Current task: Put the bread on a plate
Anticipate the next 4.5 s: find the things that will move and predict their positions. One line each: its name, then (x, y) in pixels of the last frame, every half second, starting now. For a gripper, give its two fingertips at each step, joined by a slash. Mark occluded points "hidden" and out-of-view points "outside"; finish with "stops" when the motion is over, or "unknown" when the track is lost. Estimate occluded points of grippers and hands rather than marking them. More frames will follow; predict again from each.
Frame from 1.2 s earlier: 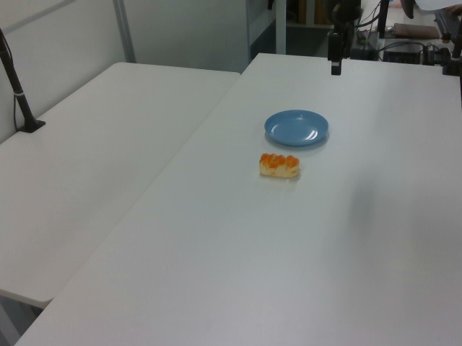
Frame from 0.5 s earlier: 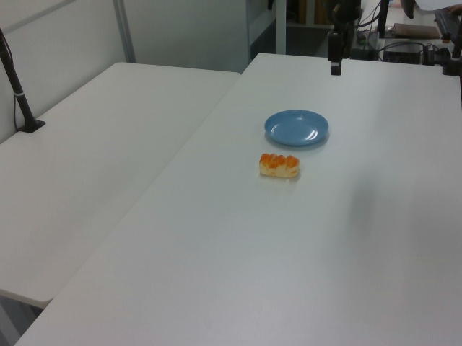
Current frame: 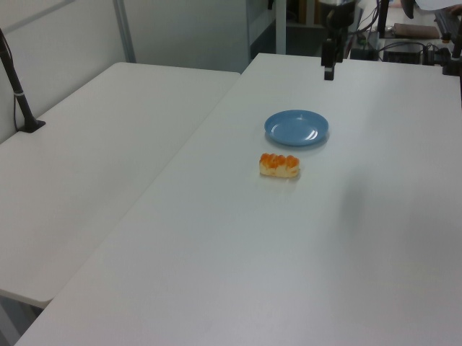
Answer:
orange-topped bread loaf: (279, 166) (279, 166) (279, 166) (279, 166) (280, 160) (283, 144) (300, 116) (295, 114) (290, 125) (290, 125)
gripper: (338, 62)/(329, 79) (307, 97)/(299, 115) (289, 136)/(281, 154) (283, 155)/(276, 174) (281, 161)/(277, 172) (284, 139)/(282, 151) (304, 109)/(303, 120) (296, 107)/(294, 119) (298, 106)/(294, 123) (305, 82)/(296, 98)

